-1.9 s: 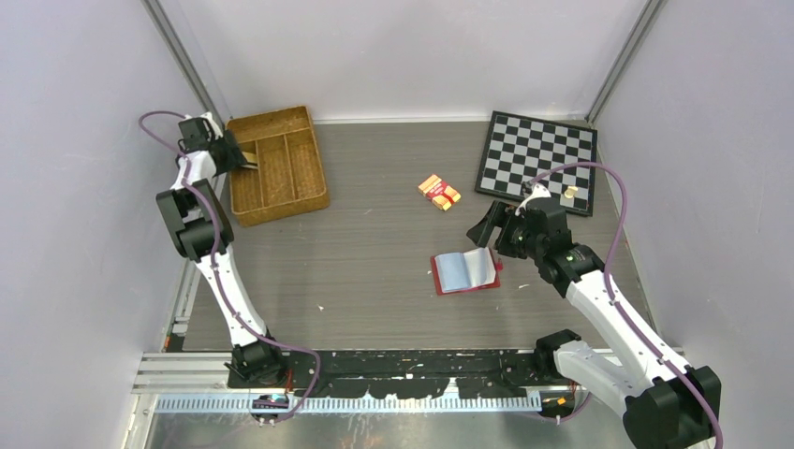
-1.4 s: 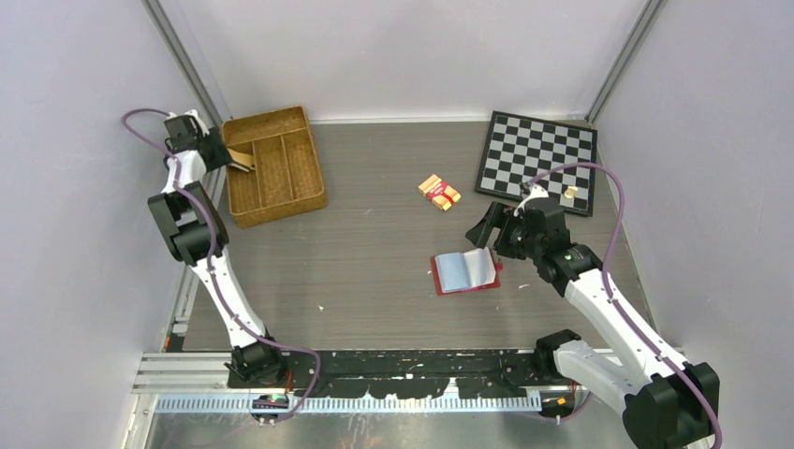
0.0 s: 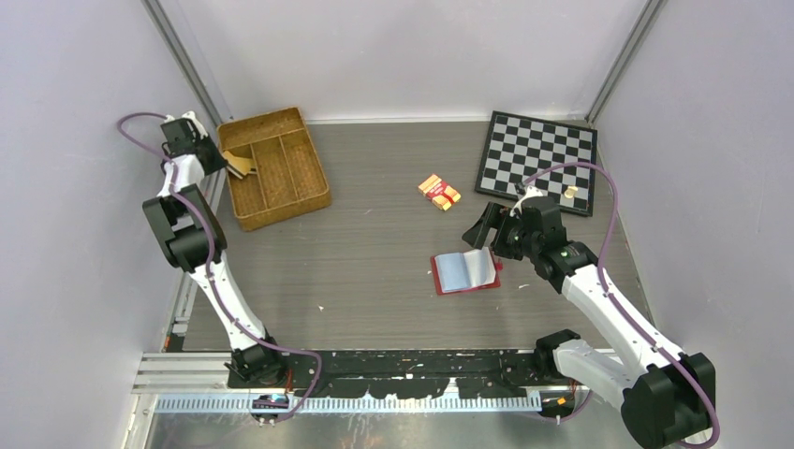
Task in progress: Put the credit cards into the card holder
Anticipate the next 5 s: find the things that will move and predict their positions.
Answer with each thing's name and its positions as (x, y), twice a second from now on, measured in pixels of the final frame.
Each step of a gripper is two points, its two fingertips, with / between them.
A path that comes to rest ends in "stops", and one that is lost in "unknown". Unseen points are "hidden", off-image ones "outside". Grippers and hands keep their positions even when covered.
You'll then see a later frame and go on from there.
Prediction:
orange credit card with black stripe: (233, 164) (232, 165) (230, 166) (229, 167) (227, 168) (226, 169) (279, 179) (336, 190) (392, 203) (436, 226) (449, 233)
robot's left gripper: (224, 163)/(225, 162) (222, 168)/(225, 166) (220, 169)/(224, 167) (220, 169)/(224, 167) (216, 170)/(220, 168) (214, 169)/(216, 168) (209, 160)/(210, 160) (246, 174)/(247, 173) (383, 198)/(384, 198) (426, 217)/(427, 217) (436, 223)/(436, 223)
robot's right gripper: (464, 236)/(490, 243) (464, 238)/(489, 245) (463, 238)/(488, 246) (461, 239)/(485, 246) (460, 239)/(485, 246) (459, 239)/(483, 246) (458, 238)/(481, 245) (453, 235)/(475, 239) (448, 236)/(467, 239) (445, 234)/(458, 238) (448, 229)/(449, 230)

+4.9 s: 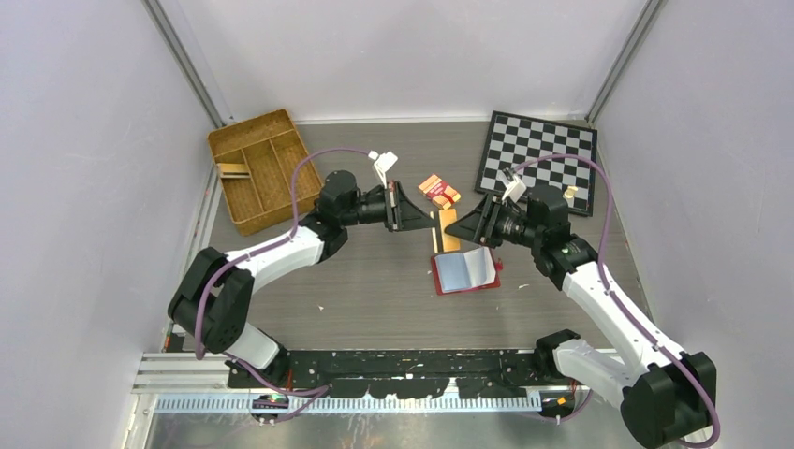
orange credit card with black stripe: (447, 231) (458, 242) (478, 264) (472, 269) (464, 272) (455, 272) (450, 273) (448, 273) stops
red card holder: (465, 270) (465, 270) (465, 271) (462, 272) (453, 273) (438, 274) stops
robot's left gripper: (435, 223)/(435, 223) (426, 241)/(438, 240) (425, 271)/(441, 269) (426, 271)/(442, 268) (419, 261)/(432, 257) (396, 256)/(413, 255) (401, 261)/(417, 263) (403, 262)/(417, 264) (408, 262)/(416, 264) stops
robot's right gripper: (446, 229)/(453, 232) (465, 240)/(465, 240) (479, 263)/(479, 263) (470, 268)/(470, 268) (457, 270)/(457, 270) (454, 269)/(454, 269) stops

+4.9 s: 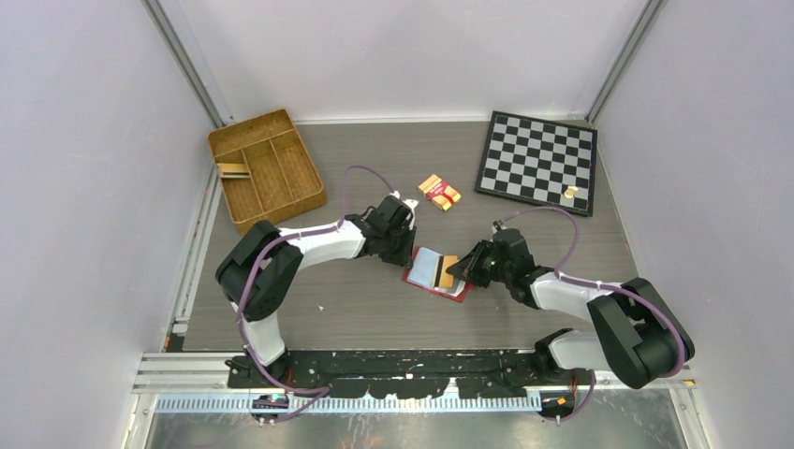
orange credit card with black stripe: (444, 272) (442, 270) (442, 270) (453, 272) (461, 275) (459, 275) (453, 272) (447, 268) stops
red card holder: (438, 274) (438, 274) (438, 274) (451, 276) (458, 278) (457, 277) (455, 275) stops
robot's left gripper: (409, 264)/(412, 265) (408, 267)/(411, 267) (408, 267)/(410, 267) (404, 267)/(408, 268) (415, 260)/(423, 261) (422, 265)/(433, 267) stops
robot's right gripper: (449, 270)/(449, 270) (446, 270)/(446, 270) (443, 267)/(447, 271) (448, 263)/(462, 274) (463, 266)/(480, 277) (463, 271)/(475, 279) (453, 271)/(464, 278) (445, 265)/(456, 272) (439, 263)/(449, 269) (453, 235)/(475, 244) (475, 264)/(496, 274)

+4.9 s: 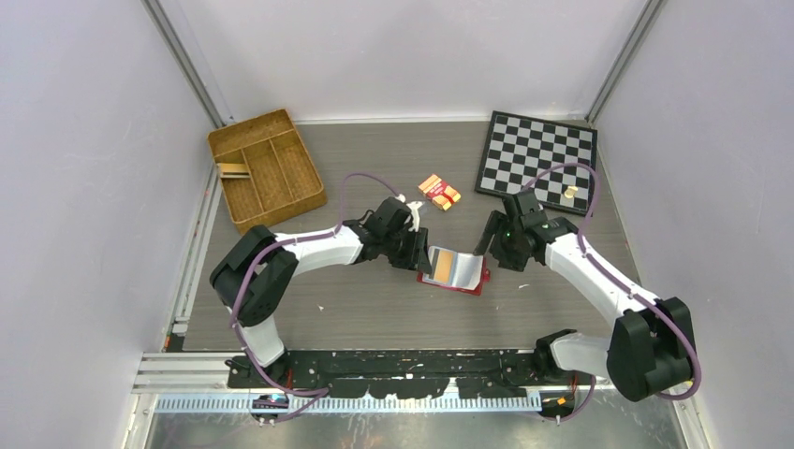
red card holder: (452, 270) (452, 270) (452, 267) (444, 264) (441, 263) (442, 262) (442, 262) (441, 263) (439, 262) (438, 259) (470, 255)
robot's left gripper: (422, 269)/(431, 271) (421, 270)/(432, 271) (422, 270)/(431, 271) (425, 270)/(434, 272) (391, 276)/(403, 279) (395, 257)/(412, 261) (430, 237)/(449, 245) (425, 250)/(438, 256) (424, 255)/(431, 259) (417, 254)/(430, 258) (371, 230)/(397, 234)
robot's right gripper: (476, 253)/(499, 264) (483, 273)/(492, 277) (488, 266)/(488, 266) (437, 257)/(437, 257) (414, 258)/(414, 258) (405, 225)/(424, 230) (465, 253)/(485, 262) (455, 262)/(467, 271) (442, 251)/(449, 259) (442, 254)/(442, 255) (478, 231)/(481, 232)

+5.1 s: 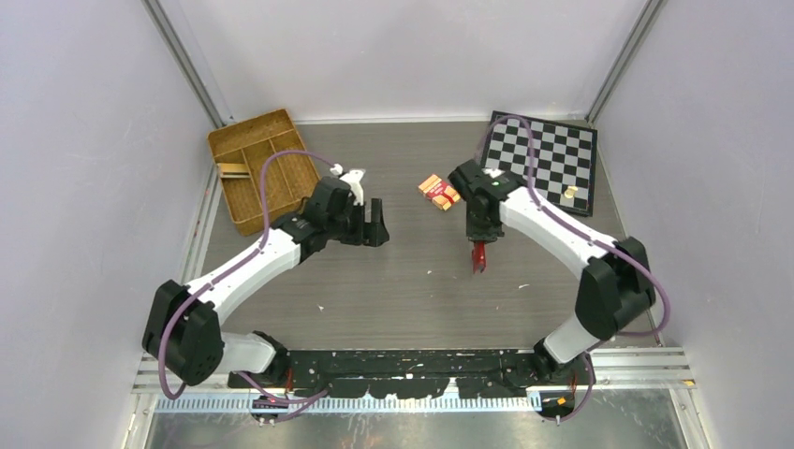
red card holder: (479, 254) (445, 260) (435, 262) stops
robot's left gripper: (363, 234)/(389, 237) (349, 247)/(376, 252) (352, 257)/(377, 259) (397, 257)/(418, 258) (407, 258)/(425, 259) (413, 257)/(429, 259) (419, 257)/(431, 259) stops
robot's right gripper: (481, 240)/(484, 240) (436, 252)/(448, 249) (415, 239)/(440, 238) (460, 255)/(480, 260) (459, 255)/(466, 258) (460, 256)/(463, 257) (462, 260)/(462, 260) (449, 255)/(449, 255) (442, 258)/(442, 258) stops

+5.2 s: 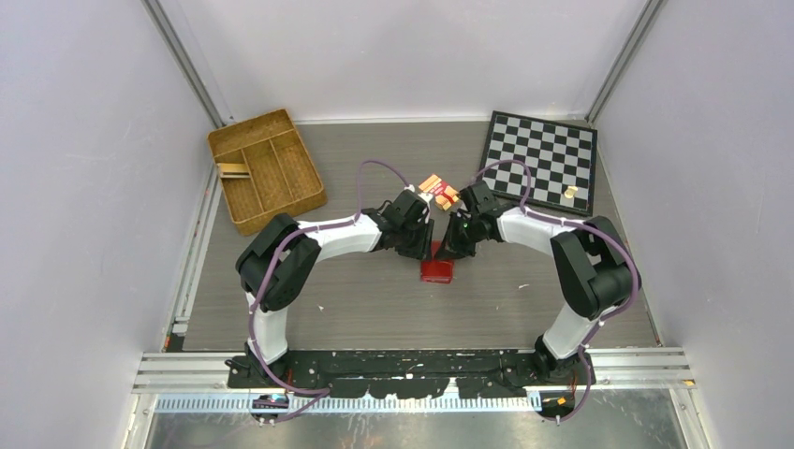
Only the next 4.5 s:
red card holder: (435, 262) (435, 262) (435, 262) (435, 261) (427, 258) (416, 254) (428, 258) stops
robot's left gripper: (423, 257)/(431, 259) (423, 257)/(430, 259) (422, 256)/(429, 257) (419, 254)/(425, 256) (386, 238)/(393, 239) (383, 238)/(389, 238) (377, 237)/(396, 239) (329, 218)/(359, 213) (275, 198)/(311, 194) (261, 206)/(299, 203)
robot's right gripper: (438, 258)/(438, 258) (439, 258)/(439, 258) (438, 260)/(438, 260) (436, 260)/(436, 260) (421, 255)/(421, 255) (411, 251)/(411, 251) (426, 249)/(429, 251) (469, 218)/(491, 230) (522, 198)/(548, 211) (540, 195)/(568, 208)

